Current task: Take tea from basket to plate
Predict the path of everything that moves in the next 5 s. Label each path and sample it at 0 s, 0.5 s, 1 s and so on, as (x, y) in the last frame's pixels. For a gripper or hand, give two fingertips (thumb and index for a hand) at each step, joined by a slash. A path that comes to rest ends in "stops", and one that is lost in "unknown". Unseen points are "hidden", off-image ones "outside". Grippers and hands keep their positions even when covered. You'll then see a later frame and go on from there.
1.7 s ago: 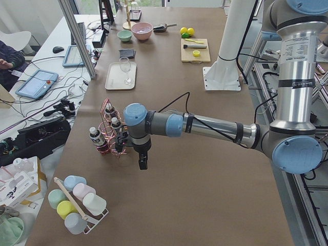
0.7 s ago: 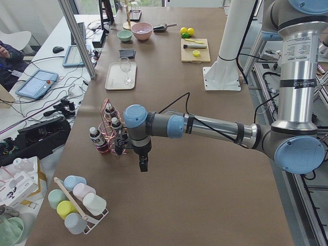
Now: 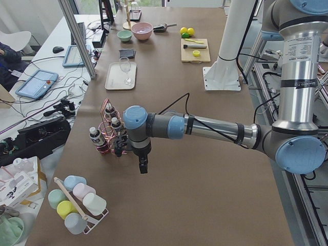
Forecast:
copper wire basket: (116, 131) (116, 131) (116, 131) (116, 131) (116, 131) (116, 131) (116, 131) (116, 131) (116, 130) (118, 127) (127, 112)
tea bottle with white cap: (113, 117) hidden hidden hidden hidden (113, 117) (113, 117) (113, 117) (112, 117) (114, 113) (123, 98)
tea bottle with white cap: (99, 140) (99, 140) (99, 140) (99, 140) (99, 140) (99, 140) (99, 140) (99, 140) (99, 140) (100, 137) (110, 121)
tea bottle with white cap: (120, 130) (120, 130) (120, 130) (120, 130) (120, 130) (120, 130) (120, 130) (120, 130) (120, 129) (121, 126) (131, 111)
robot's left gripper: (145, 171)/(145, 154) (135, 159)/(134, 142) (123, 137)/(118, 121) (105, 123)/(96, 110) (105, 121)/(94, 110) (104, 114)/(92, 106) (108, 114)/(95, 108) (109, 112)/(95, 109) (107, 111)/(97, 109) (104, 110)/(100, 109) (108, 89)/(104, 88)

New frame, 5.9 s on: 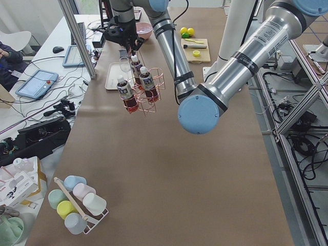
copper wire basket: (144, 86) (151, 80) (157, 74) (161, 70) (160, 68) (165, 66) (169, 65) (171, 66) (173, 66) stops
tea bottle with white cap: (138, 72) (144, 67) (150, 63) (153, 59) (151, 58) (156, 56) (160, 56) (162, 57) (164, 58) stops
tea bottle with white cap: (127, 95) (136, 88) (146, 82) (152, 77) (154, 74) (160, 72) (164, 72) (166, 72) (168, 73) stops
tea bottle with white cap: (149, 85) (155, 78) (162, 72) (166, 66) (165, 65) (170, 63) (174, 62) (176, 62) (178, 63) stops
seated person's hand: (4, 52)/(1, 54) (4, 52)/(3, 55) (5, 52)/(6, 56) (5, 52)/(7, 57) outside outside (5, 58)/(2, 60) stops
robot's left gripper: (138, 51)/(134, 50) (148, 45)/(144, 43) (154, 47)/(151, 46) (157, 45)/(154, 45) (160, 41)/(157, 41) (167, 39)/(164, 40) (171, 40)/(168, 40) (173, 41)/(170, 42) stops

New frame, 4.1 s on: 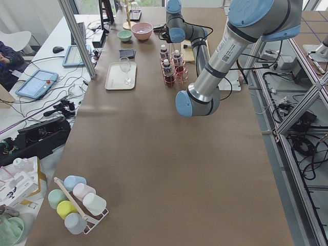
seated person's hand: (4, 58)/(1, 60) (4, 58)/(1, 60) (3, 57)/(1, 59) (3, 56)/(1, 59) (3, 58)/(1, 60) (4, 60)/(3, 64) (6, 64)/(7, 69) (8, 67)/(10, 74) (12, 66)/(15, 73) (15, 66)/(18, 73) (15, 66)/(18, 73)
robot's right gripper: (170, 2)/outside (170, 2)/outside (170, 2)/outside (169, 3)/outside (166, 7)/(163, 3) (160, 13)/(157, 10) (159, 23)/(159, 20) (160, 36)/(163, 32) (156, 48)/(161, 42) (157, 52)/(161, 46) (158, 52)/(163, 46)

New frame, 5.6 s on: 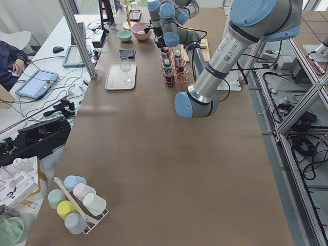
copper wire basket: (174, 66) (174, 66) (174, 66) (174, 66) (173, 65) (171, 64) (169, 62) (162, 68) (151, 79) (140, 92) (129, 105)
tea bottle with white cap: (166, 58) (167, 54) (166, 49) (156, 45) (144, 45) (135, 50) (126, 54) (122, 57) stops
tea bottle with white cap: (168, 73) (168, 73) (168, 73) (168, 73) (167, 72) (165, 71) (163, 69) (155, 75) (143, 85) (131, 100) (118, 116)
tea bottle with white cap: (179, 64) (179, 64) (179, 64) (179, 64) (178, 63) (176, 61) (174, 59) (167, 65) (157, 76) (145, 88) (134, 102)
seated person's hand: (14, 66)/(18, 73) (14, 66)/(18, 73) (14, 66)/(18, 73) (14, 66)/(18, 73) (14, 66)/(18, 73) (14, 66)/(18, 73) (14, 66)/(18, 73) (14, 66)/(18, 73) (14, 66)/(18, 73) (9, 63)/(12, 70) (2, 59)/(3, 67)
robot's left gripper: (170, 45)/(167, 46) (170, 45)/(167, 45) (170, 45)/(167, 46) (170, 45)/(167, 46) (170, 45)/(167, 45) (171, 42)/(168, 42) (170, 38)/(166, 38) (161, 40)/(158, 40) (151, 53)/(147, 54) (137, 67)/(134, 67) (123, 80)/(119, 81)
robot's right gripper: (163, 52)/(166, 47) (166, 49)/(167, 47) (169, 42)/(170, 39) (159, 36)/(160, 33) (139, 34)/(140, 31) (126, 43)/(128, 41) (123, 47)/(124, 44) (120, 49)/(121, 46) (120, 51)/(121, 49) (120, 52)/(122, 46) (123, 44)/(125, 37)

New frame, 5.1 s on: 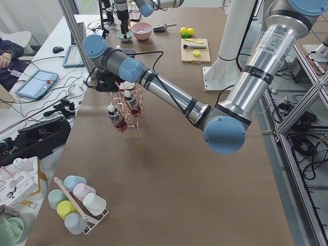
copper wire basket: (128, 107) (121, 117) (113, 127) (108, 131) stops
tea bottle with white cap: (117, 118) (109, 130) (99, 140) (94, 143) (91, 143) stops
tea bottle with white cap: (132, 104) (126, 115) (117, 125) (112, 128) (110, 128) stops
seated person's hand: (2, 59)/(2, 67) (1, 56)/(1, 61) (2, 53)/(1, 56) (2, 52)/(1, 54) (3, 53)/(1, 54) stops
robot's left gripper: (121, 83)/(117, 83) (111, 96)/(107, 96) (100, 108)/(96, 108) (96, 111)/(92, 111) (92, 112)/(88, 112) (91, 113)/(88, 112) (92, 113)/(89, 113) (94, 113)/(90, 113) (95, 113)/(89, 112) (100, 111)/(84, 109) (101, 104)/(83, 103)
robot's right gripper: (125, 41)/(127, 35) (147, 22)/(146, 16) (161, 6)/(159, 2) outside outside stops

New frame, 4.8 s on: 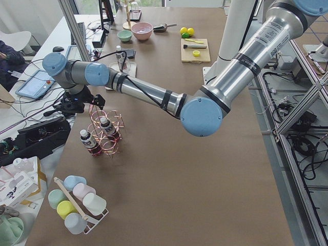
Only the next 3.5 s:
robot's left gripper: (102, 108)/(85, 106) (105, 104)/(85, 101) (119, 133)/(103, 122) (131, 172)/(125, 154) (137, 202)/(136, 183) (135, 196)/(136, 177) (134, 183)/(135, 165) (136, 181)/(137, 163)

